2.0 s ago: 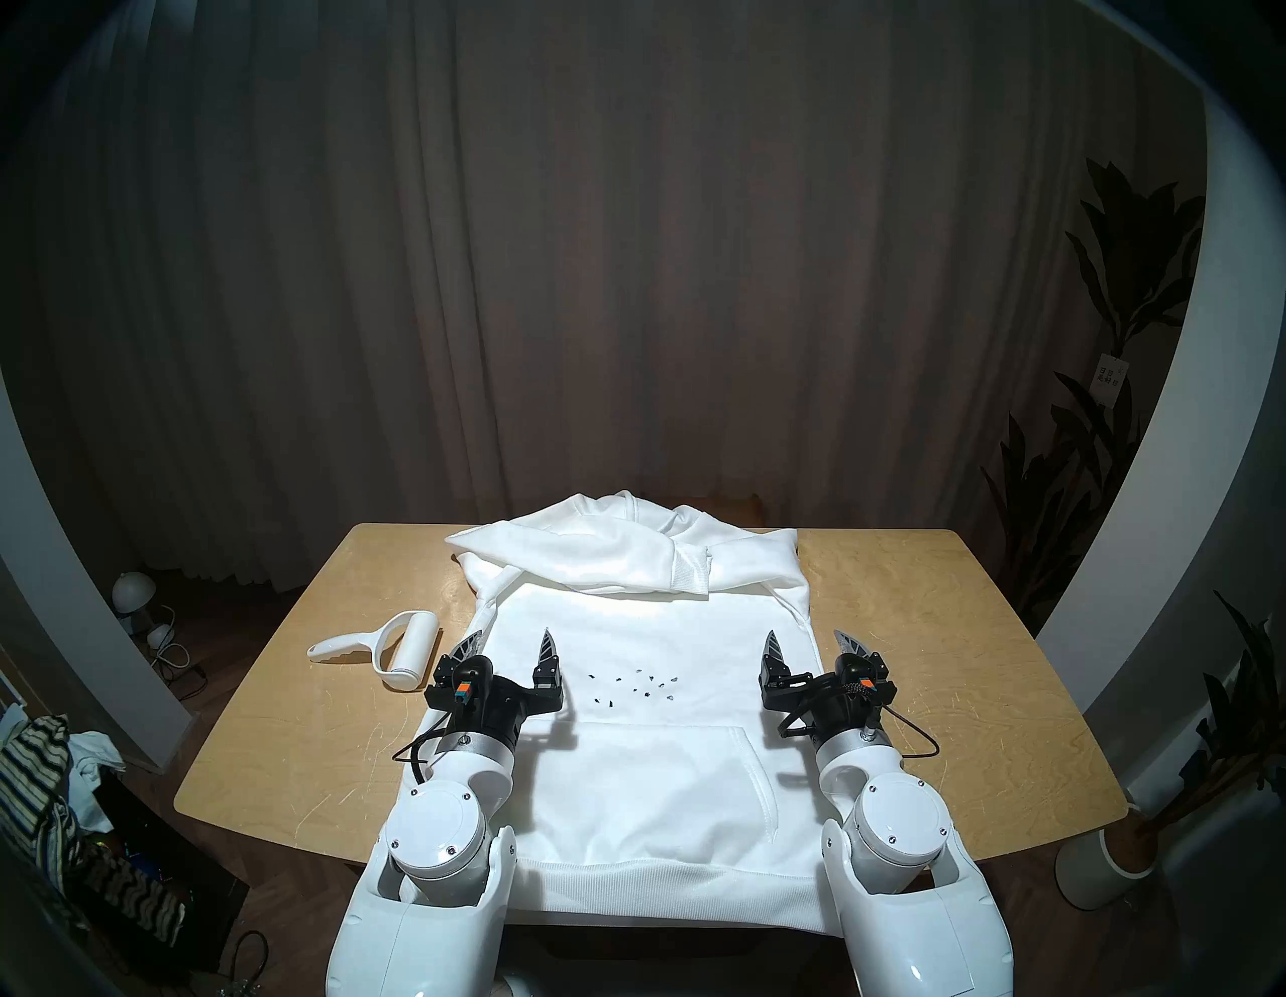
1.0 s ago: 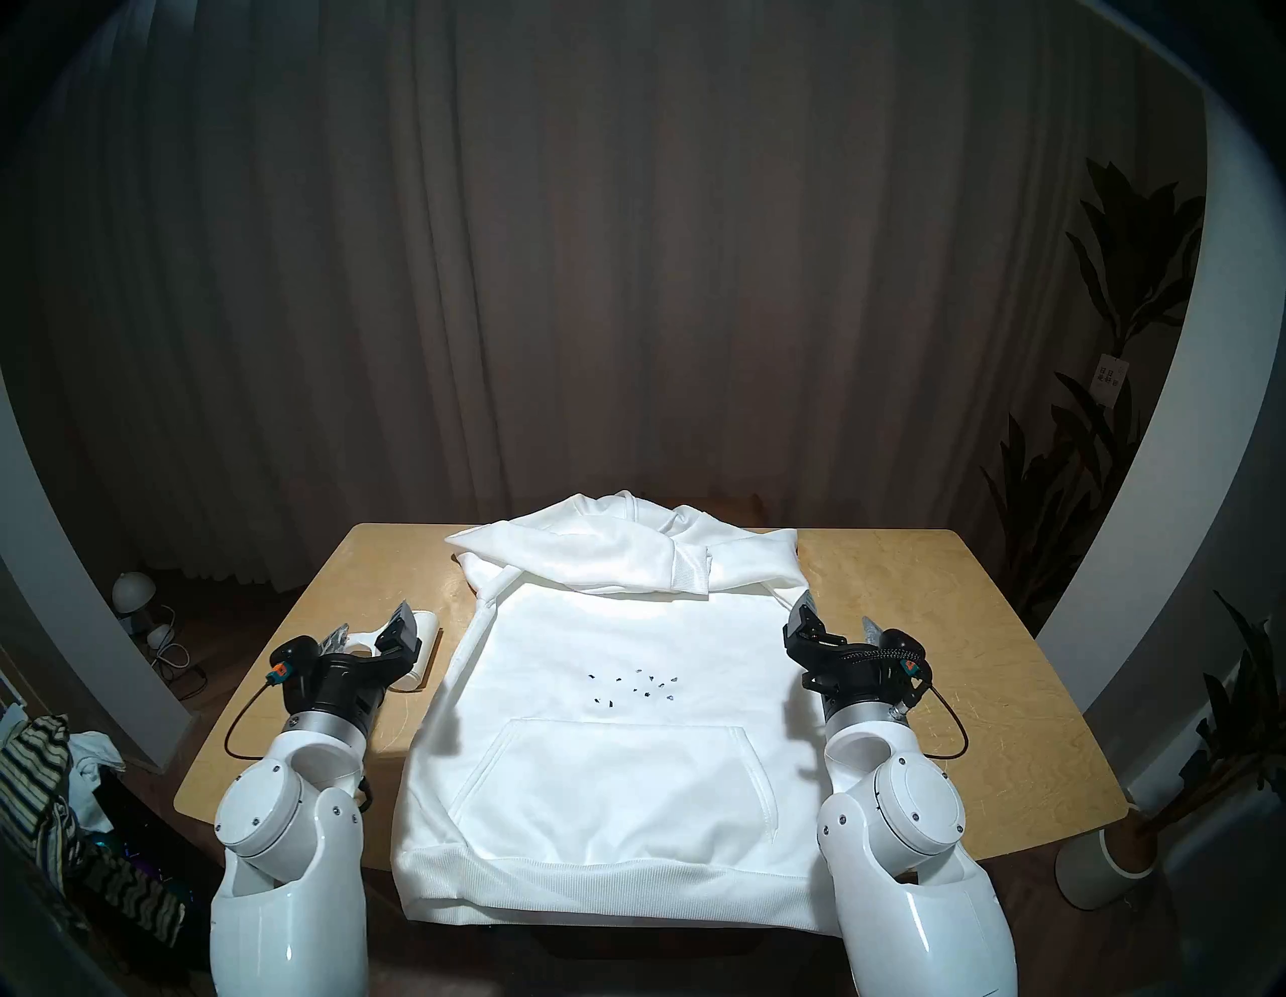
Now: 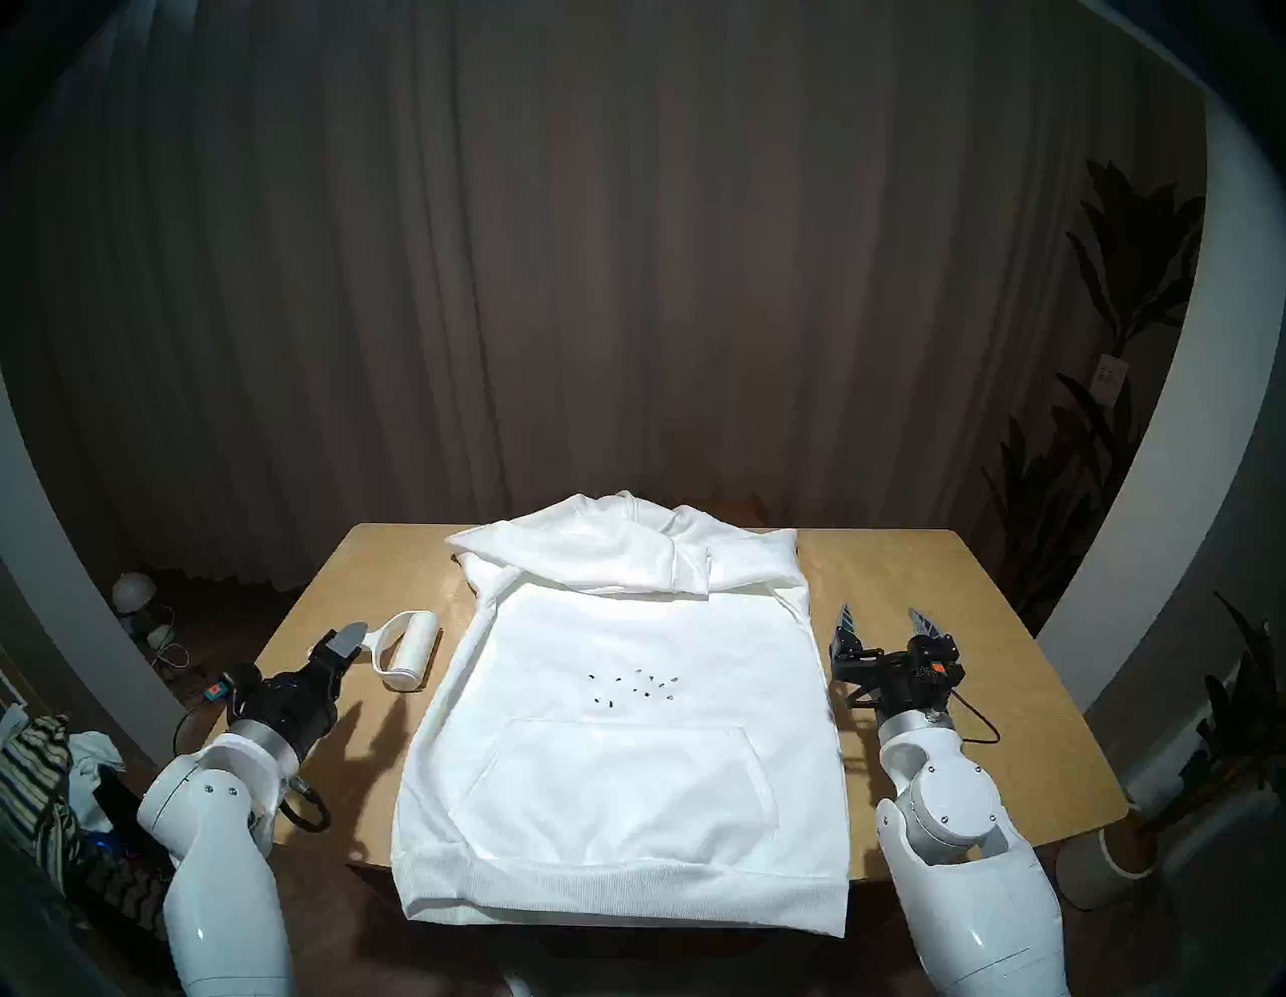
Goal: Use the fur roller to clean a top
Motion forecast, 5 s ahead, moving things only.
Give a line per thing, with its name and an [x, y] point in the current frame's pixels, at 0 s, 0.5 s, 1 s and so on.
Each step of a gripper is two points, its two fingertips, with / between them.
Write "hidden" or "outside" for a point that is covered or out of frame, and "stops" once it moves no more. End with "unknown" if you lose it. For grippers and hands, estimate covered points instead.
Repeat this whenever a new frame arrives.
robot's left gripper: [341, 665]/[366, 627] [335, 663]/[336, 617] [327, 658]/[319, 608] [336, 647]/[326, 598] [341, 662]/[331, 614] [345, 675]/[339, 626] [341, 677]/[335, 627] [342, 673]/[333, 624] [355, 658]/[343, 610] [354, 647]/[343, 600] [350, 646]/[338, 601]
robot's right gripper: [905, 608]/[845, 603] [900, 600]/[840, 596] [906, 598]/[844, 593] [908, 599]/[847, 591] [899, 586]/[838, 581] [898, 581]/[837, 576] [905, 587]/[843, 581] [903, 586]/[841, 579] stops

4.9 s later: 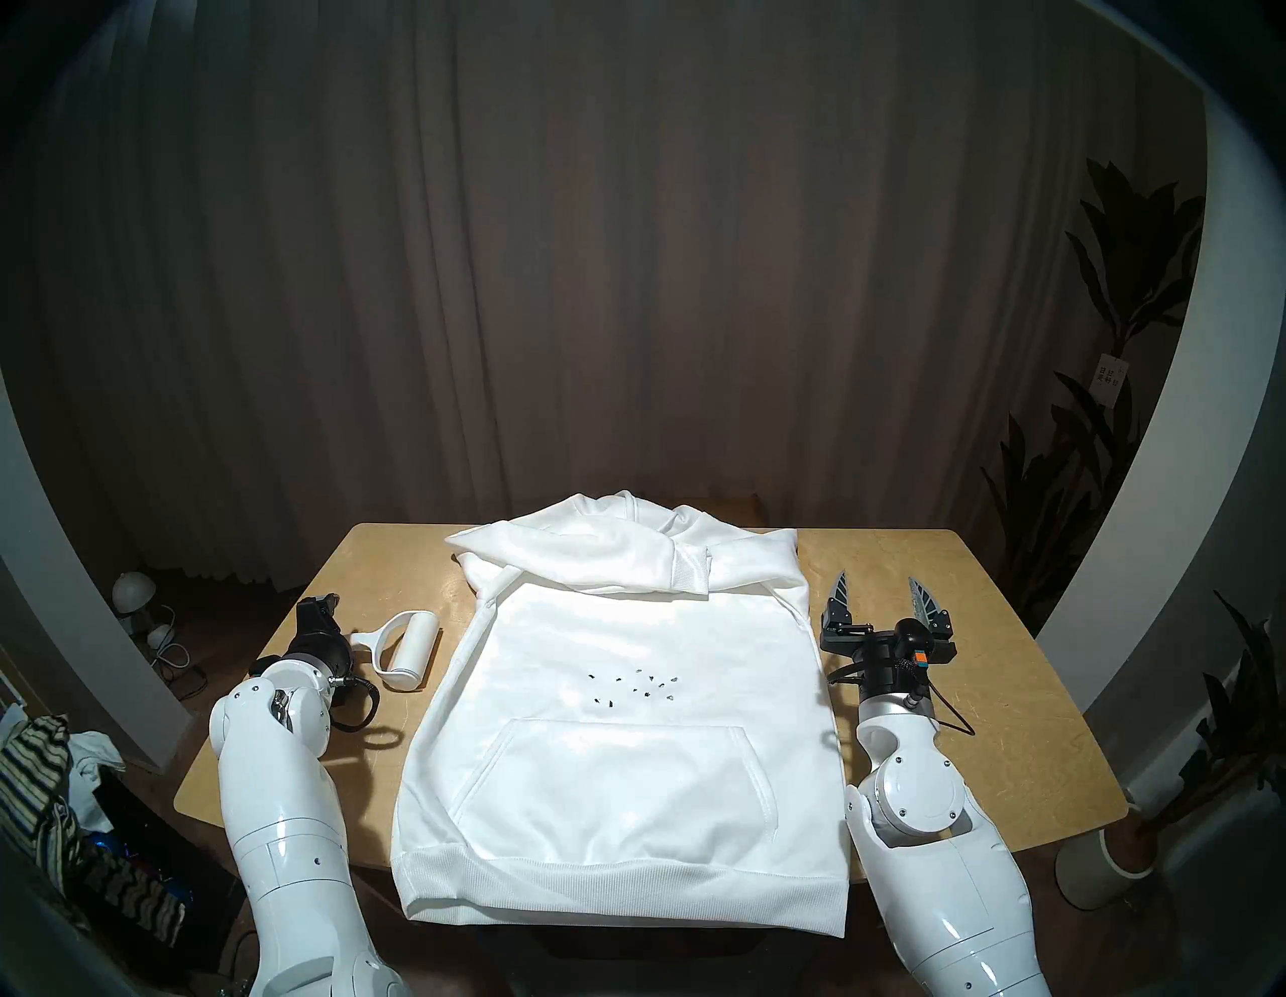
white lint roller: [386, 647] [384, 645] [383, 639] [383, 623] [389, 590] [435, 594] [506, 610] [549, 611] [578, 617] [606, 629] [633, 645]
robot's left gripper: [350, 646]/[338, 600] [346, 639]/[337, 607] [343, 628]/[341, 622] [342, 604]/[339, 599] [336, 561]/[333, 555] [386, 558]/[384, 552] [467, 579]/[467, 573] [512, 562]/[512, 556] [520, 577]/[520, 571] [567, 587]/[567, 581] [596, 599]/[598, 593]
robot's right gripper: [906, 577]/[844, 570] [899, 575]/[837, 569] [908, 586]/[845, 578] [915, 605]/[853, 595] [901, 619]/[844, 612] [899, 604]/[844, 605] [901, 632]/[844, 635] [893, 633]/[839, 636] [882, 630]/[829, 641] [882, 632]/[829, 648] [862, 632]/[806, 649]

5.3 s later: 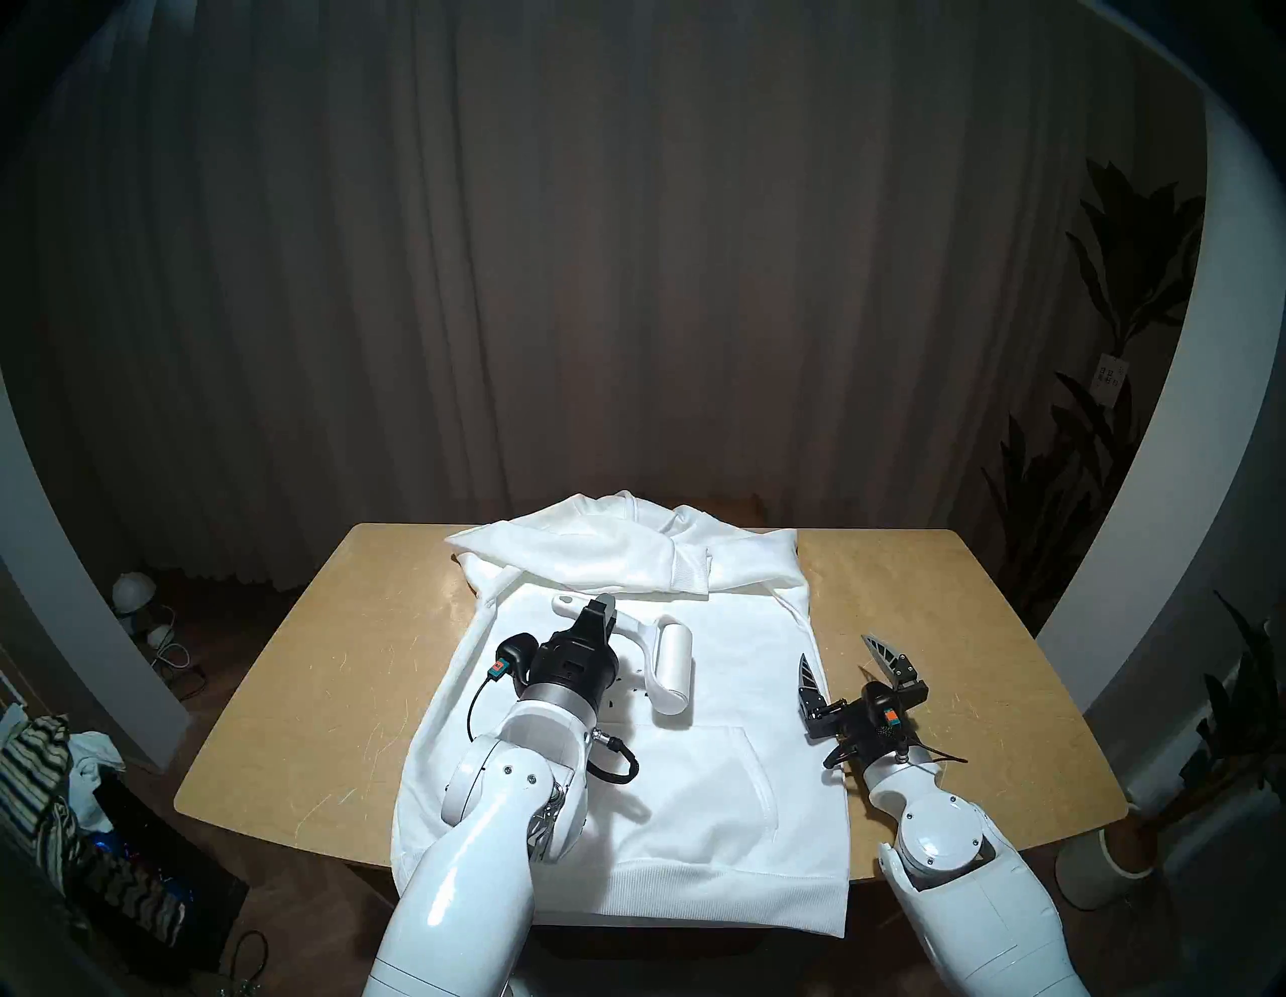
white lint roller: [647, 651] [655, 659] [660, 666] [654, 668] [642, 670] [630, 672] [609, 671] [578, 669] [537, 667] [503, 662] [481, 658]
robot's left gripper: [612, 601]/[613, 596] [621, 612]/[623, 607] [628, 617]/[630, 612] [624, 620]/[626, 615] [618, 621]/[620, 616] [590, 631]/[591, 626] [565, 633]/[567, 628] [533, 634]/[535, 630] [489, 633]/[491, 629] [460, 628]/[462, 624] [432, 624]/[434, 619]
robot's right gripper: [858, 637]/[802, 655] [839, 636]/[785, 658] [852, 651]/[798, 671] [847, 656]/[795, 678] [842, 642]/[792, 667] [837, 639]/[788, 667] [837, 640]/[789, 669] [838, 642]/[789, 671] [832, 645]/[783, 674] [823, 646]/[775, 672] [818, 644]/[770, 670]

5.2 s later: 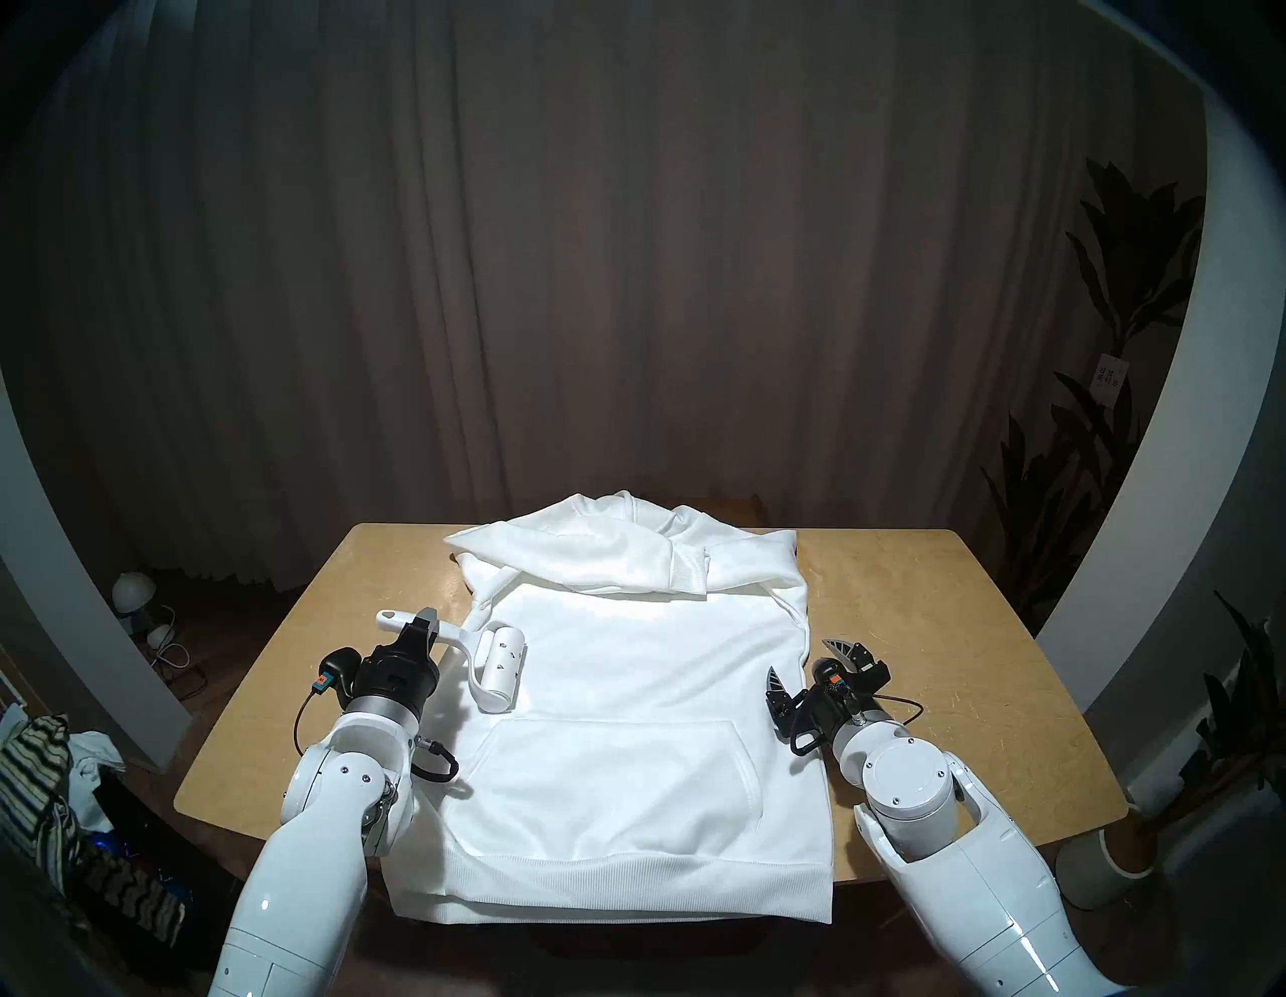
white lint roller: [470, 655] [440, 624] [396, 609] [365, 607] [378, 632] [379, 643] [372, 636] [366, 630] [367, 633] [372, 642] [377, 656]
robot's left gripper: [432, 614]/[434, 609] [399, 580]/[399, 576] [357, 566]/[357, 562] [314, 571]/[313, 566] [340, 603]/[338, 599] [346, 611]/[344, 608] [341, 601]/[339, 598] [327, 602]/[325, 598] [330, 610]/[328, 606] [336, 627]/[334, 622] [347, 639]/[346, 635]
robot's right gripper: [820, 643]/[772, 669] [831, 643]/[783, 668] [844, 660]/[796, 677] [852, 625]/[803, 634] [856, 580]/[805, 588] [833, 535]/[778, 550] [835, 527]/[777, 546] [850, 534]/[791, 550] [865, 537]/[808, 546] stops

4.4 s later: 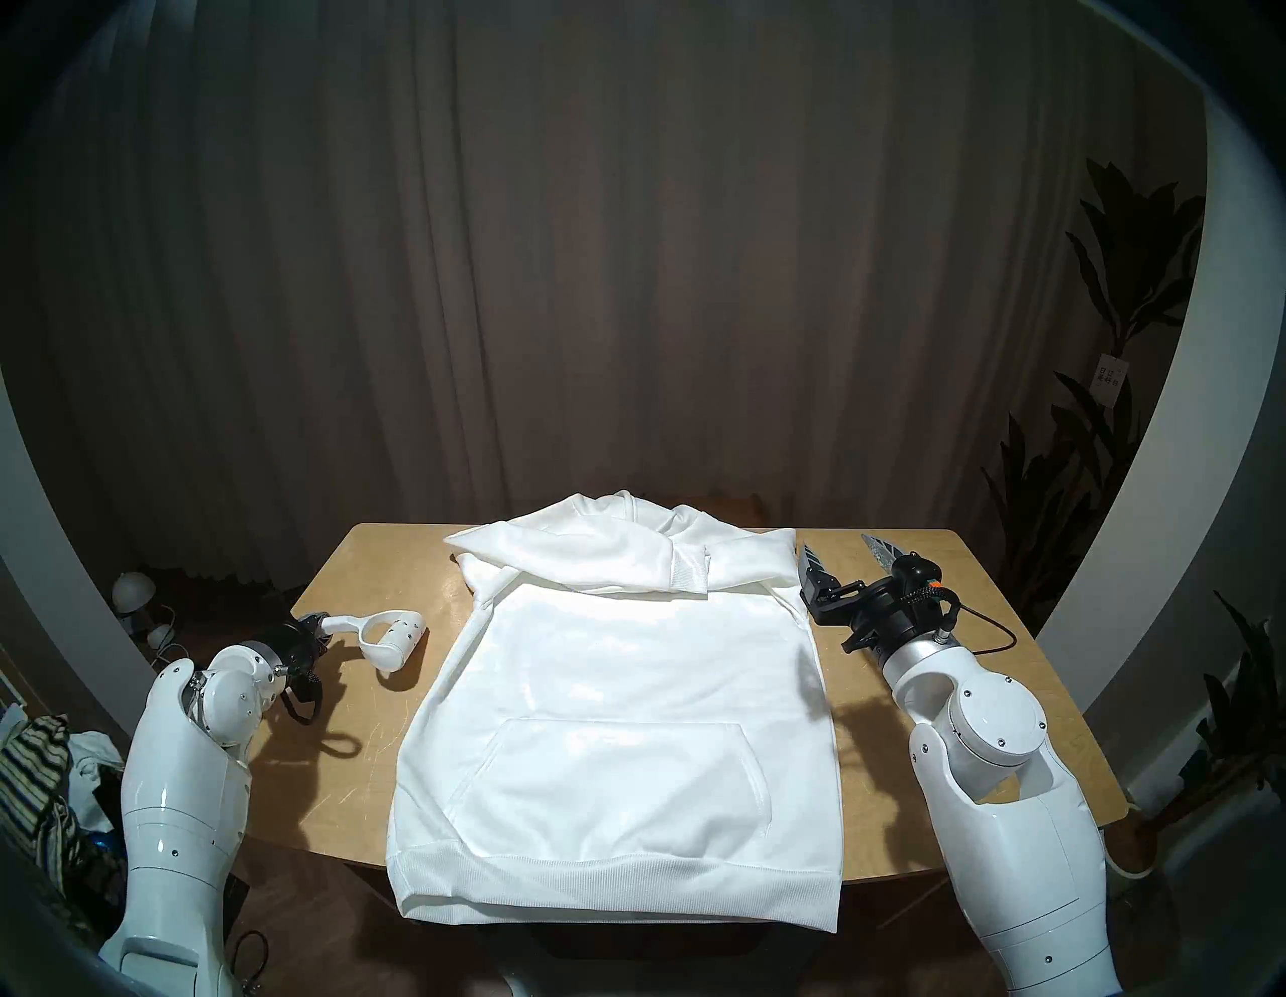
white lint roller: [370, 637] [380, 655] [370, 657] [376, 673] stops
robot's left gripper: [332, 622]/[330, 618] [349, 642]/[348, 637] [340, 639]/[339, 634] [335, 654]/[329, 616] [332, 678]/[327, 626] [261, 689]/[268, 631] [224, 576]/[246, 522] [286, 545]/[328, 508] [309, 548]/[363, 531] [320, 531]/[380, 533] [343, 512]/[403, 525]
robot's right gripper: [859, 536]/[803, 544] [864, 535]/[807, 542] [860, 540]/[803, 548] [859, 541]/[801, 549] [863, 538]/[806, 545] [868, 546]/[811, 551] [869, 538]/[811, 539] [828, 520]/[770, 521] [822, 522]/[765, 523] [809, 528]/[766, 529] [816, 521]/[759, 522]

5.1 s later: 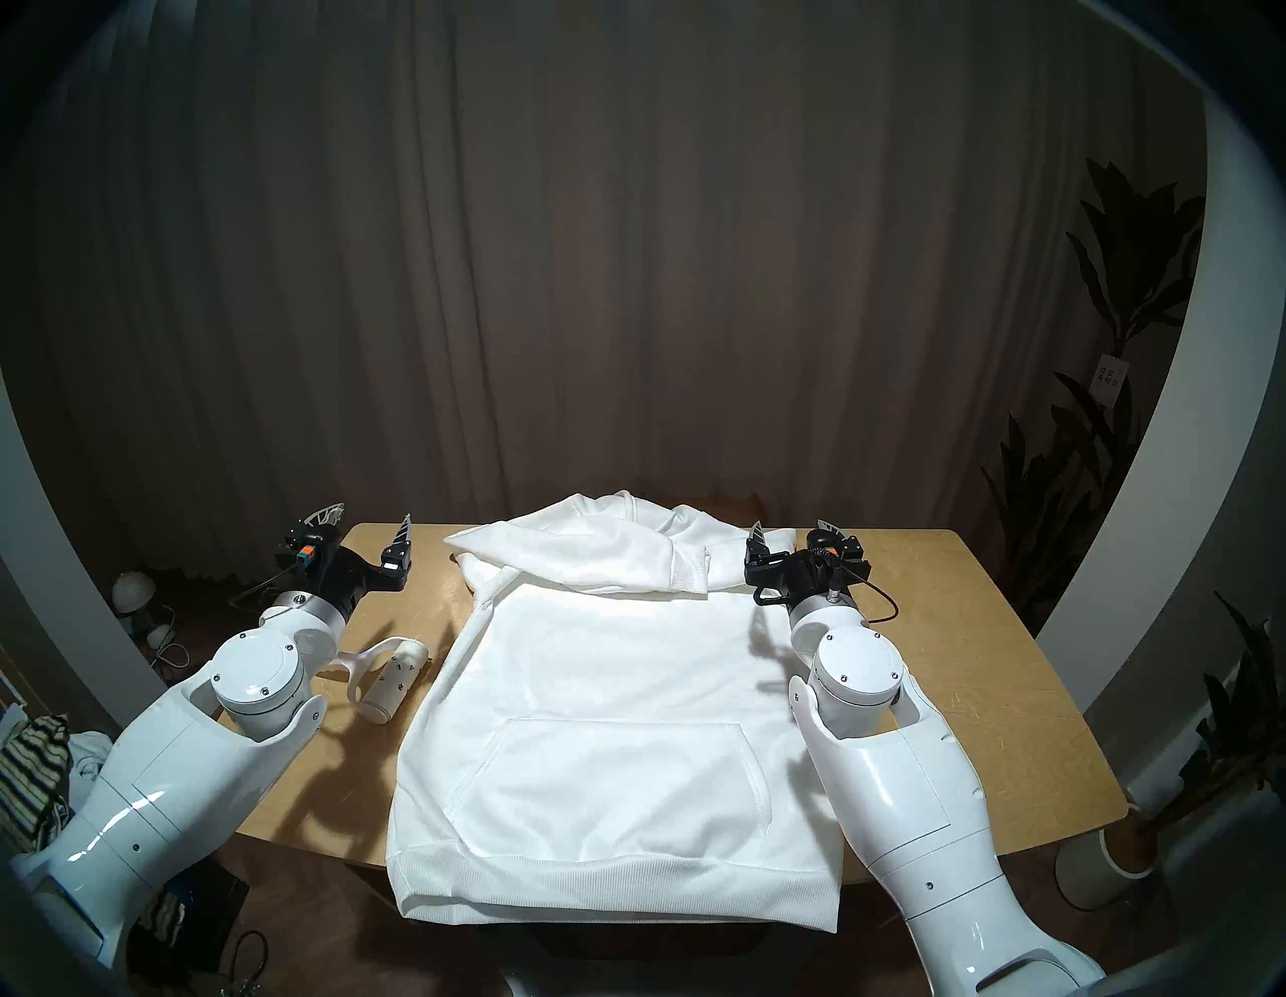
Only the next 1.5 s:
robot's left gripper: [346, 504]/[405, 516] [330, 481]/[386, 479] [366, 481]/[419, 491] [368, 469]/[420, 478]

